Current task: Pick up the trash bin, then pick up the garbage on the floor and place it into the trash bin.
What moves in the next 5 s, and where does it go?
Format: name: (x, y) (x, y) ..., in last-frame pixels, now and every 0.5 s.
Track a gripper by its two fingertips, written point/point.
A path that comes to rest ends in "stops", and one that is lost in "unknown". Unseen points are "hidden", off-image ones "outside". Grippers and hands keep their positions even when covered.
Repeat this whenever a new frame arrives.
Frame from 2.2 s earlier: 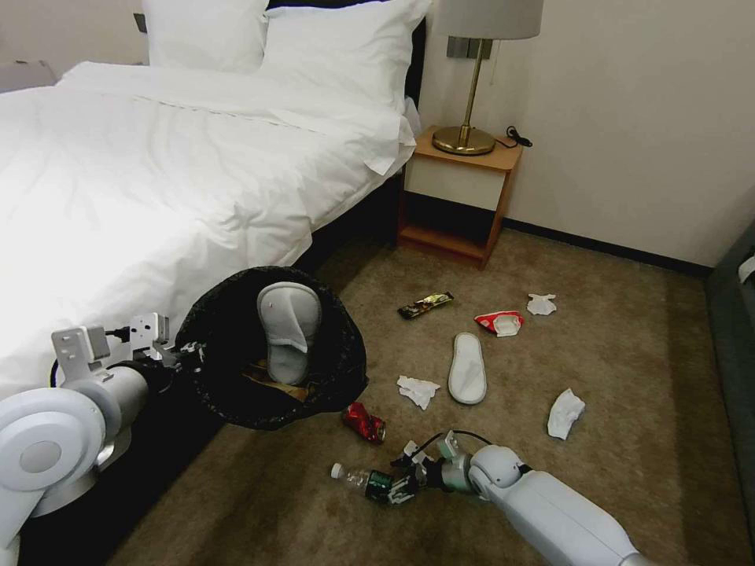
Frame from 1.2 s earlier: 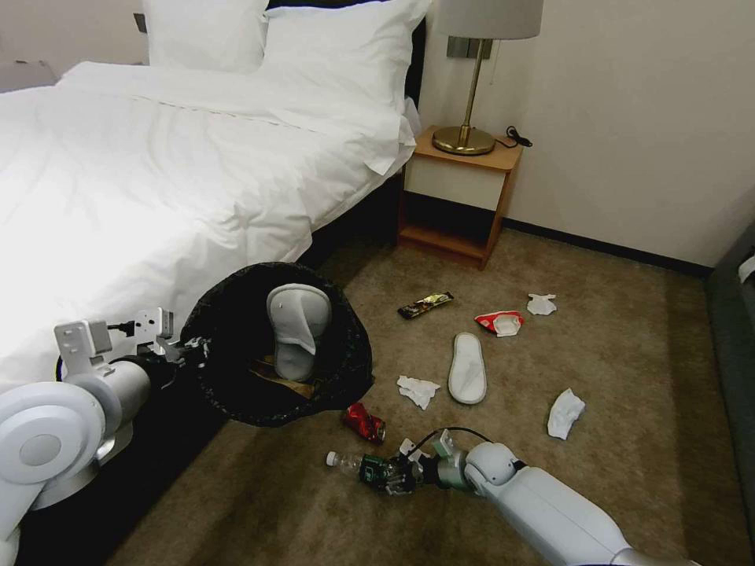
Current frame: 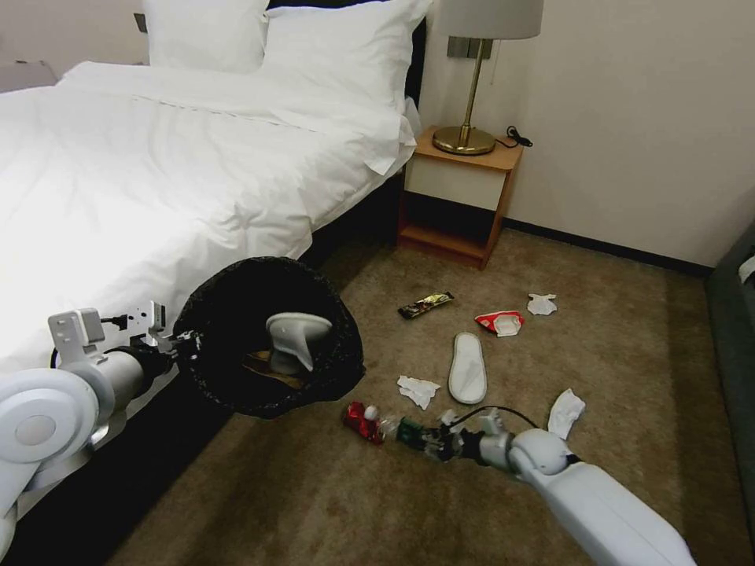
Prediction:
trash bin with black liner: (269, 340) (268, 347) (288, 368) (328, 371) (339, 372) (346, 373) (347, 370) (353, 366) (352, 364) (347, 355) (339, 350)
plastic bottle with green label: (405, 430) (455, 370) (481, 283) (433, 260) (376, 271) (354, 287) (339, 323) (343, 404) (343, 400) (340, 389) (333, 385)
white slipper: (295, 342) (293, 358) (310, 382) (346, 383) (358, 381) (365, 382) (365, 381) (365, 385) (364, 385) (359, 375) (351, 371)
robot's left gripper: (207, 333)/(207, 333) (207, 341)/(207, 341) (228, 360)/(229, 360) (268, 361)/(269, 361) (282, 361)/(283, 361) (287, 362)/(287, 362) (287, 358)/(287, 357) (294, 355)/(295, 355) (293, 355)/(293, 354) (288, 348)/(289, 348) (280, 337)/(280, 337)
robot's right gripper: (422, 433)/(414, 441) (469, 378)/(460, 383) (495, 298)/(485, 302) (452, 277)/(441, 282) (397, 291)/(386, 299) (377, 306)/(366, 317) (365, 309)/(343, 332) (378, 304)/(344, 339) (380, 302)/(345, 336) (421, 255)/(384, 278) (486, 297)/(450, 313)

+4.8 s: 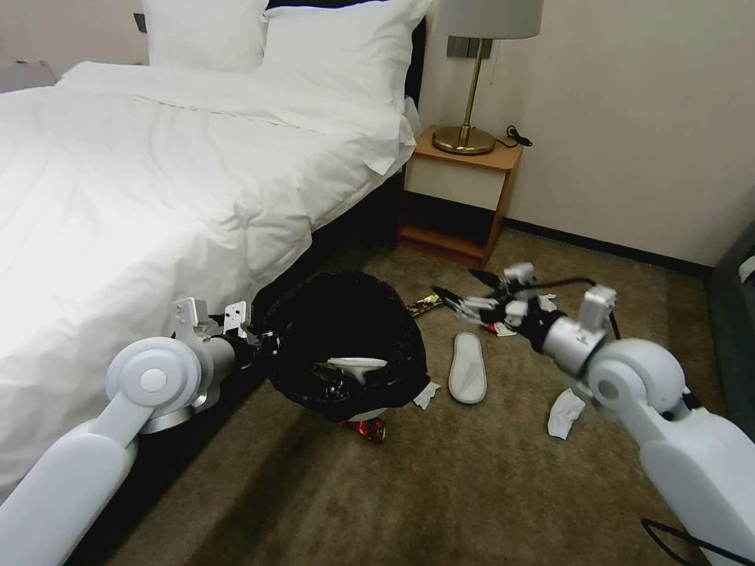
trash bin with black liner: (344, 349) (331, 352) (317, 354) (307, 356) (309, 356) (310, 356) (310, 352) (311, 350) (316, 340) (323, 339) (328, 340)
plastic bottle with green label: (339, 382) (325, 388) (312, 395) (301, 400) (303, 400) (304, 400) (304, 396) (305, 393) (310, 384) (318, 385) (324, 387)
crushed red can: (365, 423) (365, 423) (365, 423) (364, 426) (364, 437) (363, 447) (365, 456) stops
long crumpled white tissue: (565, 414) (565, 414) (565, 414) (566, 416) (570, 427) (574, 437) (579, 446) stops
white slipper: (356, 369) (344, 374) (332, 379) (322, 383) (324, 383) (326, 383) (326, 380) (327, 378) (331, 368) (338, 369) (343, 371)
robot's left gripper: (285, 339)/(286, 339) (262, 340)/(262, 340) (248, 348)/(249, 348) (247, 348)/(247, 348) (249, 347)/(250, 347) (249, 346)/(250, 346) (250, 345)/(251, 345) (251, 340)/(252, 340) (254, 330)/(255, 330) (261, 332)/(262, 332) (267, 333)/(268, 333)
robot's right gripper: (475, 275)/(439, 292) (490, 322)/(453, 335) (527, 327)/(482, 334) (548, 340)/(501, 343) (546, 345)/(499, 349) (539, 348)/(493, 353) (509, 363)/(473, 382) (448, 399)/(429, 430) (416, 425)/(396, 454) (391, 441)/(364, 466) (390, 446)/(362, 468)

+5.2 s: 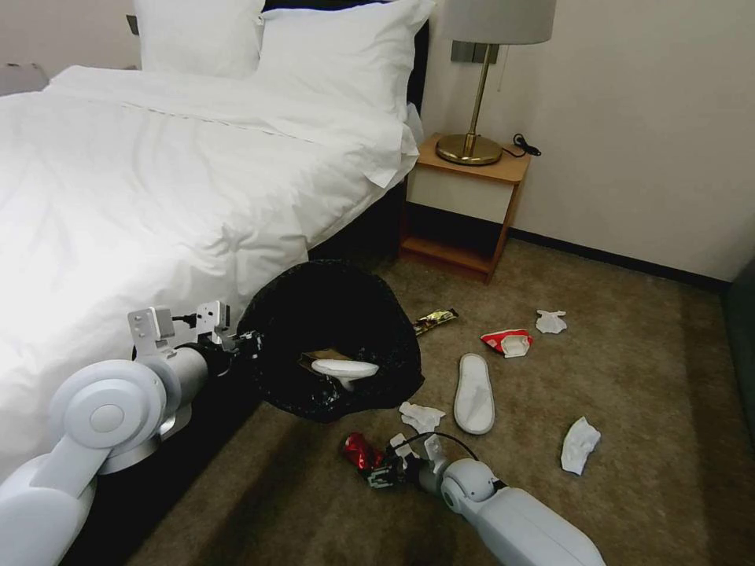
trash bin with black liner: (330, 341) (331, 338) (330, 335) (327, 339) (324, 343) (327, 351) (333, 363) (341, 373) (355, 376) stops
plastic bottle with green label: (326, 388) (326, 385) (324, 382) (321, 385) (319, 387) (320, 394) (324, 404) (329, 413) (341, 415) stops
crushed red can: (365, 456) (366, 454) (368, 447) (406, 416) (445, 385) (449, 346) (432, 303) (409, 274) (365, 304) (365, 349) (366, 384)
white slipper: (344, 371) (345, 369) (343, 366) (341, 368) (338, 369) (340, 377) (345, 388) (352, 396) (363, 397) stops
robot's left gripper: (268, 334)/(268, 334) (269, 332)/(270, 332) (268, 329)/(268, 329) (267, 329)/(268, 329) (264, 333)/(264, 333) (261, 348)/(262, 348) (266, 360)/(267, 360) (282, 364)/(282, 364) (295, 365)/(296, 364) stops
robot's right gripper: (389, 450)/(360, 471) (389, 449)/(361, 468) (380, 452)/(366, 462) (383, 440)/(368, 449) (450, 404)/(433, 409) (492, 341)/(475, 344) (482, 281)/(463, 285) (417, 288)/(397, 300) (379, 315)/(359, 332) (388, 310)/(353, 340) (398, 301)/(360, 332)

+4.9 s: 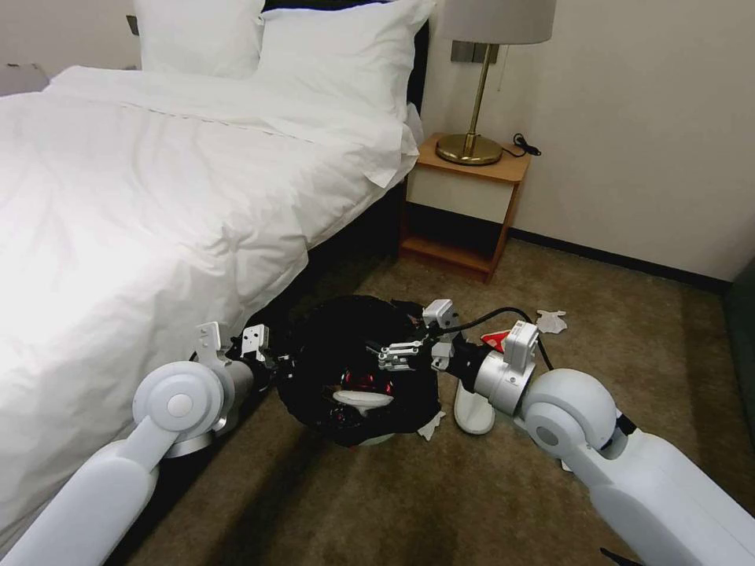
trash bin with black liner: (359, 373) (353, 370) (343, 369) (333, 374) (329, 375) (329, 372) (330, 354) (331, 338) (332, 342) stops
plastic bottle with green label: (343, 414) (338, 412) (330, 412) (323, 418) (319, 420) (319, 417) (319, 398) (321, 383) (321, 388) stops
crushed red can: (366, 384) (361, 381) (353, 379) (346, 382) (342, 381) (341, 378) (342, 358) (344, 343) (345, 347) stops
long crumpled white tissue: (579, 446) (579, 446) (579, 446) (578, 446) (566, 439) (537, 423) (526, 418) (530, 434) (539, 459) (544, 468) (544, 468)
white slipper: (362, 401) (357, 398) (349, 398) (341, 406) (336, 408) (335, 406) (336, 387) (338, 372) (338, 377) stops
robot's left gripper: (299, 362)/(299, 362) (296, 361)/(296, 361) (280, 359)/(281, 359) (275, 364)/(275, 363) (271, 364)/(271, 364) (272, 363)/(273, 363) (270, 339)/(270, 339) (272, 328)/(273, 328) (271, 333)/(272, 333) stops
robot's right gripper: (396, 302)/(358, 334) (423, 289)/(383, 314) (504, 267)/(459, 282) (554, 316)/(503, 325) (566, 329)/(514, 334) (576, 337)/(523, 341) (582, 346)/(529, 347) (585, 350)/(533, 351) (583, 361)/(531, 361) (588, 411)/(541, 409) (593, 438)/(550, 432)

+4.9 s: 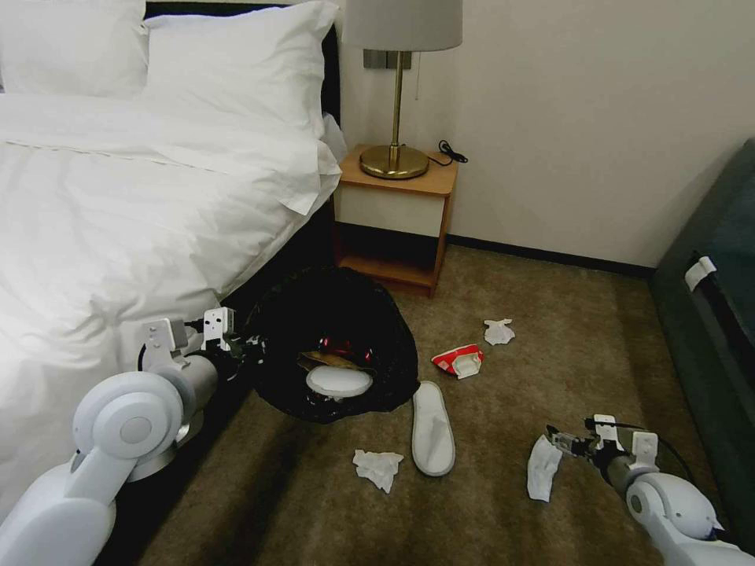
long crumpled white tissue: (544, 468) (544, 468) (544, 468) (544, 468) (544, 468) (543, 468) (544, 466) (544, 463) (544, 461) (539, 435) (521, 377)
robot's right gripper: (593, 434)/(549, 429) (588, 445)/(548, 443) (585, 460)/(548, 463) (566, 461)/(530, 466) (565, 465)/(529, 469) (565, 470)/(529, 473) (552, 470)/(534, 471) (543, 471)/(543, 471) (543, 469)/(543, 469) (539, 435)/(539, 435) (520, 378)/(520, 378)

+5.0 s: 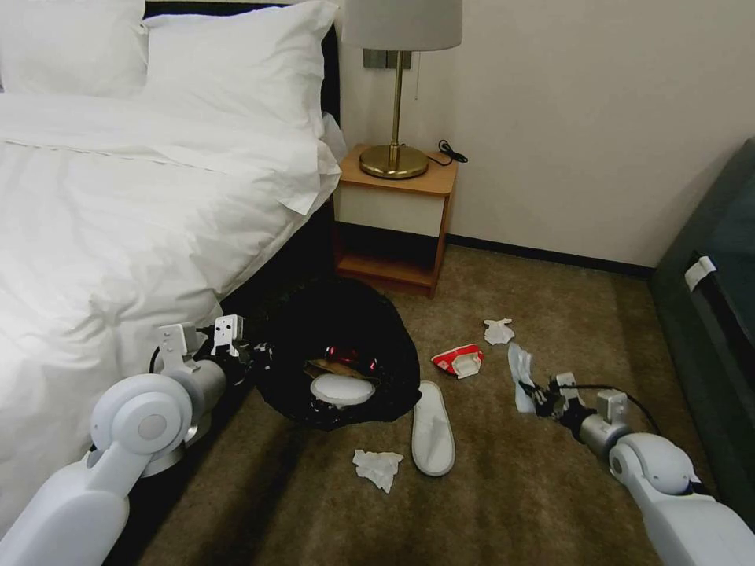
trash bin with black liner: (336, 355) (329, 368) (333, 375) (344, 377) (357, 373) (369, 369) (370, 367) (368, 362) (361, 353) (359, 348) (359, 345)
plastic bottle with green label: (324, 401) (316, 415) (320, 421) (332, 420) (343, 416) (355, 412) (356, 408) (354, 404) (347, 395) (345, 391) (344, 389)
crushed red can: (352, 360) (342, 376) (346, 384) (357, 388) (369, 383) (381, 378) (382, 376) (379, 374) (373, 362) (371, 358) (370, 356)
long crumpled white tissue: (521, 377) (511, 325) (470, 295) (407, 279) (382, 299) (357, 318) (359, 369) (367, 373) (361, 362) (358, 358) (356, 356)
white slipper: (342, 389) (333, 402) (336, 407) (348, 407) (360, 402) (372, 397) (373, 394) (370, 390) (363, 381) stops
robot's left gripper: (277, 345)/(277, 344) (272, 359)/(272, 359) (272, 359)/(272, 359) (290, 363)/(290, 363) (306, 358)/(306, 358) (313, 354)/(314, 354) (314, 351)/(314, 351) (312, 349)/(312, 349) (304, 340)/(304, 340) (300, 333)/(300, 333) (300, 334)/(300, 334)
robot's right gripper: (520, 378)/(520, 378) (511, 326)/(510, 326) (470, 289)/(470, 289) (406, 286)/(406, 287) (365, 300)/(365, 300) (361, 324)/(359, 326) (372, 314)/(352, 337) (406, 252)/(369, 283) (493, 282)/(456, 298) (510, 355)/(478, 373) (481, 389)/(456, 413)

